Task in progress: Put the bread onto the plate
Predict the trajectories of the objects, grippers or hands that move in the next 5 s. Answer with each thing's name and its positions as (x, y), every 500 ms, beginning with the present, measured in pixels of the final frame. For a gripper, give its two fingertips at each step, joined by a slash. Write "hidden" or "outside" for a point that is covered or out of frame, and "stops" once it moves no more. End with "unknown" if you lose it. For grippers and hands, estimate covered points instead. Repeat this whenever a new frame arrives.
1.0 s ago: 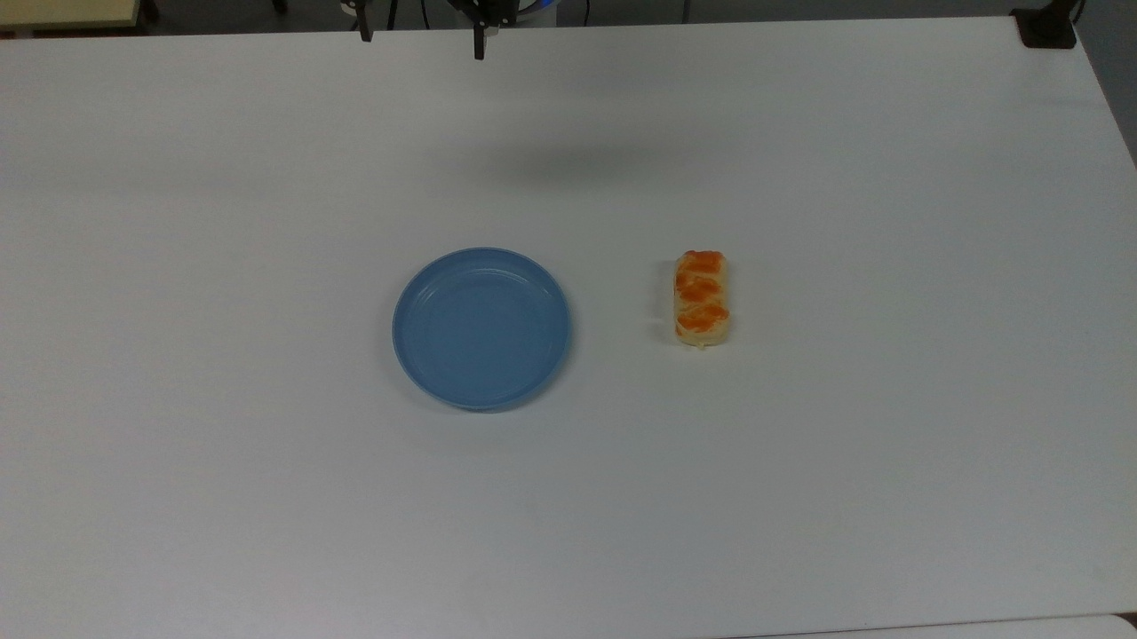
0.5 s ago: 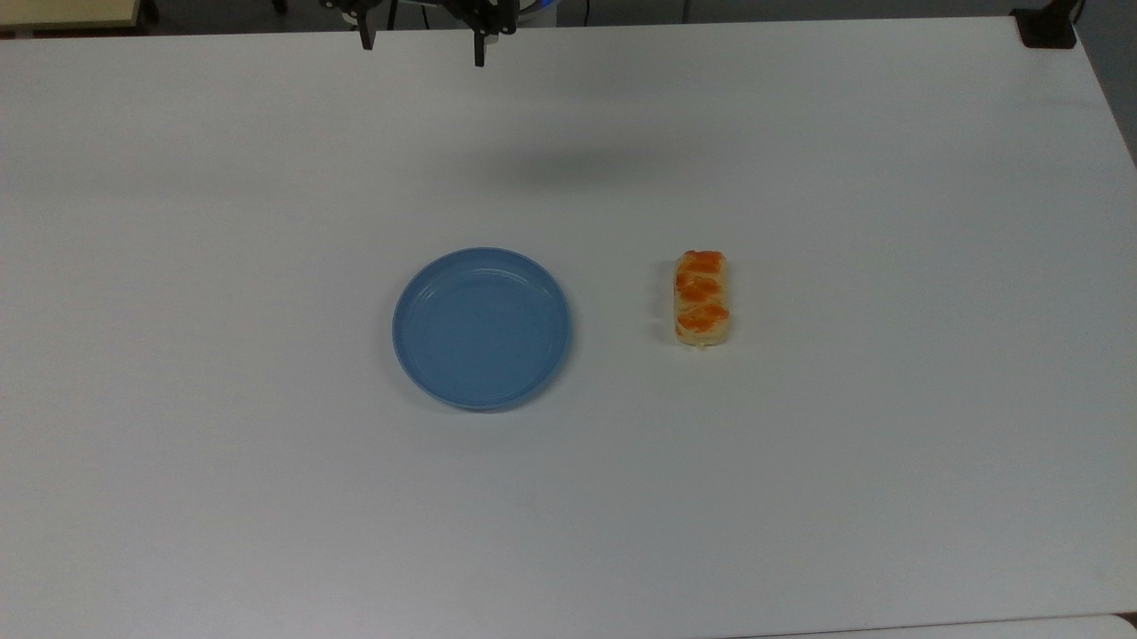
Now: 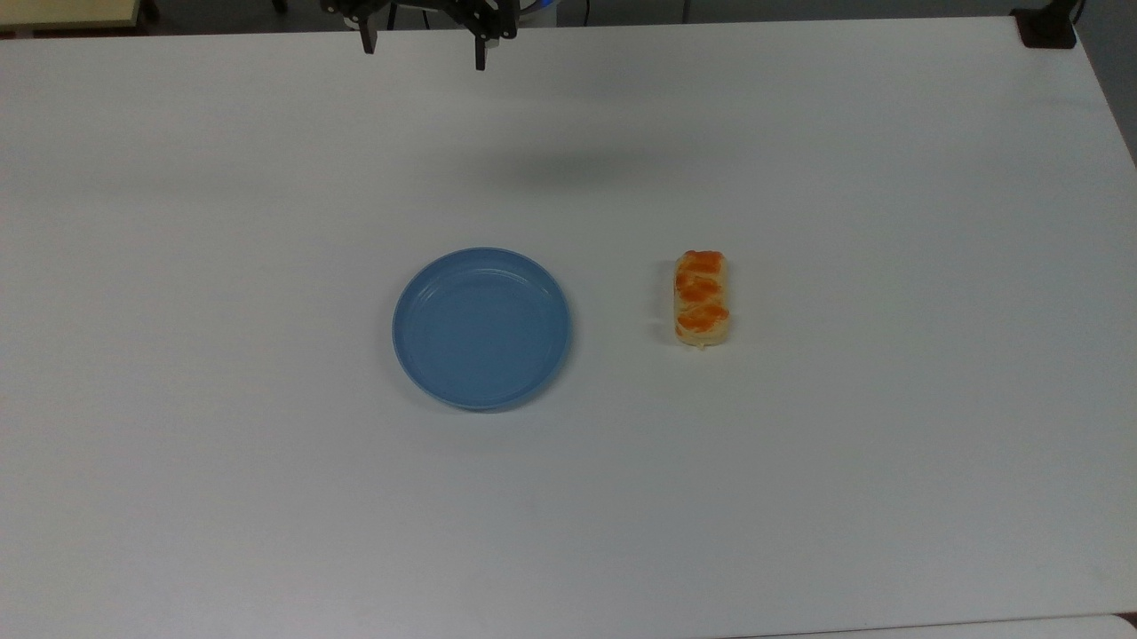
golden braided bread: (702, 298) (702, 298) (702, 298) (702, 298) (702, 298) (702, 298) (705, 301) (664, 300) (561, 303) (487, 317) (472, 321)
gripper: (378, 49)/(477, 64) (381, 53)/(480, 68) (394, 60)/(492, 73) (515, 145)/(606, 149) (667, 236)/(749, 242) (687, 287)/(762, 294) (692, 298)/(730, 302) (655, 290)/(679, 291) (557, 293)/(580, 294) (452, 299)/(484, 302) (427, 304)/(506, 312)

